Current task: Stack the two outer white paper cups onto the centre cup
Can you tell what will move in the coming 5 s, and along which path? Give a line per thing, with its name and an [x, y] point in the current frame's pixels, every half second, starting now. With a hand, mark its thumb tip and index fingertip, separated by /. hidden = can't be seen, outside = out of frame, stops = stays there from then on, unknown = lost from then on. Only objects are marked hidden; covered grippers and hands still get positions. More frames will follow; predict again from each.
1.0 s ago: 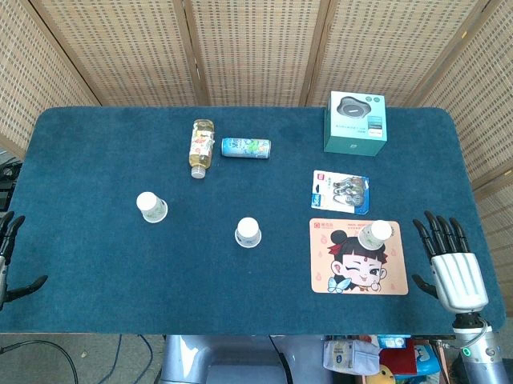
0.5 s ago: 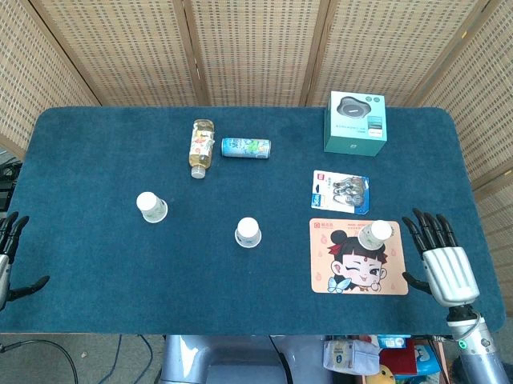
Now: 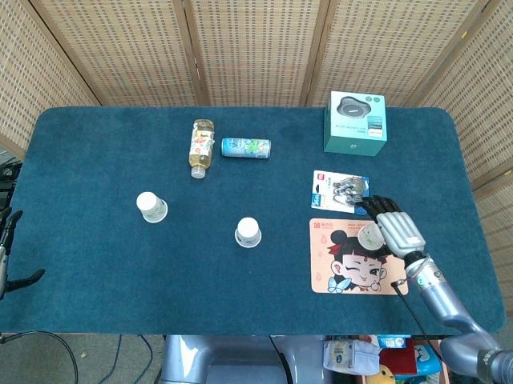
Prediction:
white paper cup: [375, 234] [374, 234] [373, 236] [331, 230] [273, 224] [252, 222] [250, 224] [248, 228] stops
left robot hand: [44, 270]/[22, 211] [44, 266]/[22, 209] [45, 266]/[25, 208] [49, 266]/[30, 209] [50, 268]/[31, 210] [48, 268]/[29, 209] [47, 266]/[28, 209] [47, 266]/[28, 209] [47, 266]/[27, 209] [49, 263]/[30, 205] [59, 245]/[46, 187]
right robot hand: [374, 254]/[356, 203] [370, 246]/[362, 209] [368, 245]/[366, 223] [329, 242]/[325, 218] [270, 236]/[263, 213] [249, 234]/[241, 212] [246, 234]/[238, 213] [243, 237]/[233, 212] [244, 237]/[224, 197] [277, 237]/[256, 191] [385, 247]/[375, 195]

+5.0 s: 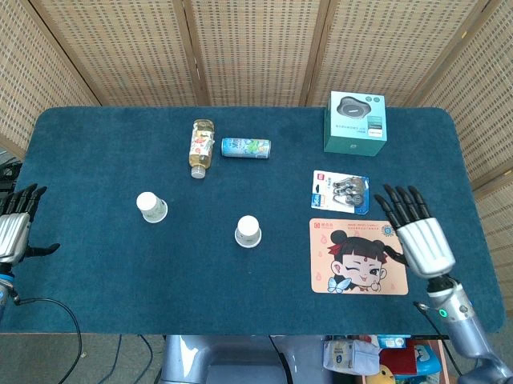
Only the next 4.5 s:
white paper cup: [151, 207] [151, 207] [151, 207] [152, 207] [156, 203] [184, 200] [232, 211] [243, 222] [247, 228] [248, 229]
left robot hand: [59, 245]/[46, 187] [98, 222]/[99, 166] [135, 214]/[144, 174] [147, 217]/[154, 188] [151, 213]/[157, 187] [180, 211]/[186, 185] [225, 221]/[236, 194] [236, 232]/[250, 203] [227, 235]/[247, 194] [179, 220]/[186, 165]
right robot hand: [385, 247]/[375, 195] [414, 260]/[421, 206] [422, 256]/[431, 202] [421, 257]/[430, 203] [422, 256]/[431, 203] [424, 254]/[435, 200] [427, 254]/[441, 199] [429, 253]/[444, 198] stops

